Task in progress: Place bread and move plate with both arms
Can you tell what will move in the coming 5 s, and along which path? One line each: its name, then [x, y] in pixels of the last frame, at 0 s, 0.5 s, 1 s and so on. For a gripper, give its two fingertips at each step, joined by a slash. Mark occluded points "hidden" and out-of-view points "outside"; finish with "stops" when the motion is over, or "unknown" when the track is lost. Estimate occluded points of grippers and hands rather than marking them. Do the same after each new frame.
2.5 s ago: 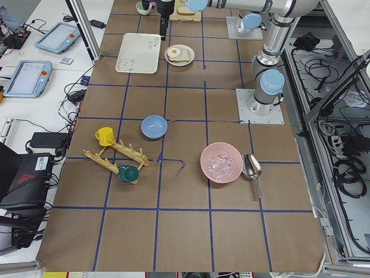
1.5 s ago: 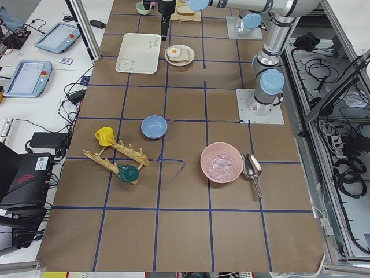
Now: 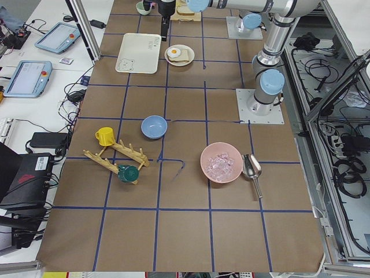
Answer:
robot's right gripper: outside outside outside outside outside [178, 4]/outside [177, 10]/[180, 4] [177, 13]/[179, 8] [178, 15]/[180, 10] [179, 14]/[180, 12] [180, 12]/[180, 12]

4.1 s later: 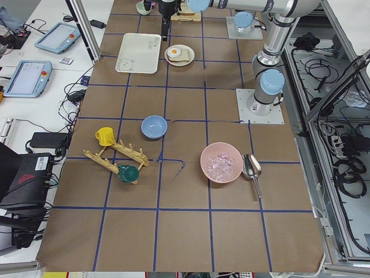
plain bread slice: [186, 10] [187, 9] [187, 8] [186, 6] [185, 11] [183, 16] [182, 23] [180, 32] [178, 40] [176, 47] [176, 50]
robot's right gripper: [178, 15]/[180, 11] [180, 13]/[180, 12] [180, 11]/[180, 11] [180, 8]/[180, 8] outside [175, 8]/[175, 8] [175, 20]/[175, 20] [173, 32]/[173, 32] [172, 39]/[172, 39] [171, 43]/[172, 43] [166, 44]/[173, 39]

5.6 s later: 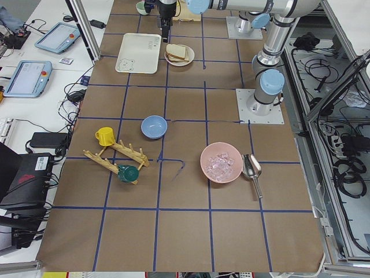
plain bread slice: [176, 51] [176, 51] [176, 51] [176, 51] [176, 51] [176, 51] [175, 50] [171, 48] [159, 44] [147, 42] [141, 45]
round cream plate: [179, 55] [179, 55] [179, 55] [179, 55] [180, 55] [181, 55] [179, 53] [174, 51] [162, 47] [150, 46] [144, 49]
bread slice with fried egg: [178, 54] [178, 54] [178, 54] [178, 54] [178, 54] [179, 54] [178, 53] [173, 51] [161, 47] [149, 46] [143, 49]
robot's left gripper: [166, 45]/[167, 33] [168, 53]/[168, 40] [174, 64]/[174, 52] [178, 67]/[178, 57] [182, 70]/[181, 61] [183, 69]/[183, 64] [182, 65]/[182, 64] [176, 62]/[176, 62] [165, 57]/[164, 57] [146, 57]/[146, 56] [147, 60]/[146, 60]
robot's right gripper: [163, 25]/[169, 18] [167, 7]/outside [172, 2]/outside outside outside stops

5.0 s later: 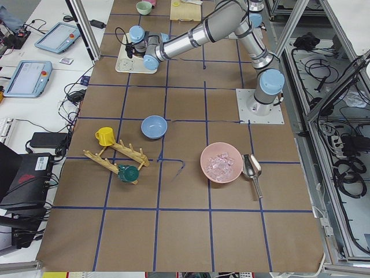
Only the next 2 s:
robot's left gripper: [146, 60]/[146, 60] [147, 60]/[147, 59] [142, 57]/[141, 47] [145, 40]/[147, 30] [159, 42]/[162, 31]

